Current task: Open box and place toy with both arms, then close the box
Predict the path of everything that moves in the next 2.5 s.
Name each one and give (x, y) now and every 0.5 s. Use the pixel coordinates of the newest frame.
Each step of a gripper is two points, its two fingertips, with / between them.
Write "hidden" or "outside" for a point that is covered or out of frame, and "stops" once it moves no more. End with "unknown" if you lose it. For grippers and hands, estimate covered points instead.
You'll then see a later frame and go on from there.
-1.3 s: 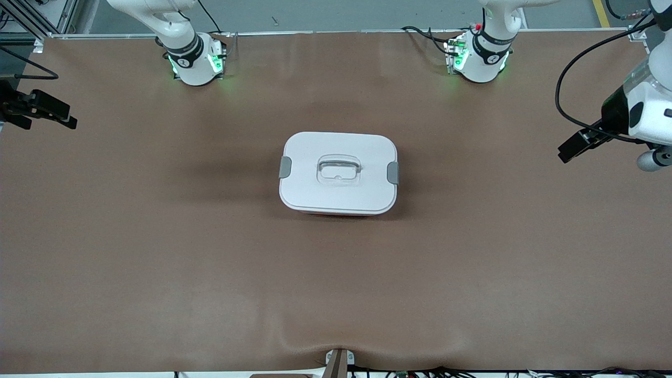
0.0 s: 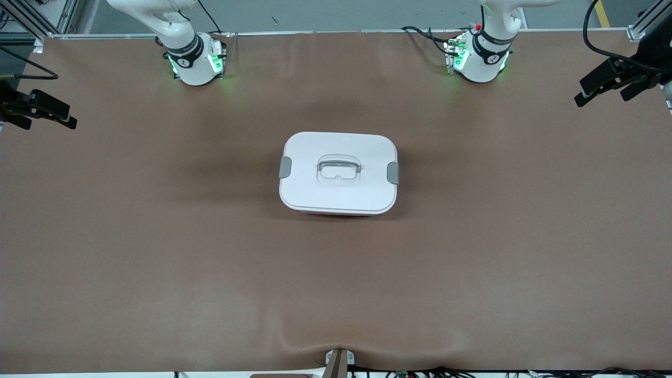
robot's left gripper: (578, 104)/(621, 98) (584, 107)/(627, 105) (583, 115)/(628, 113) (582, 115)/(627, 113) (580, 115)/(625, 113) (576, 119)/(620, 117)

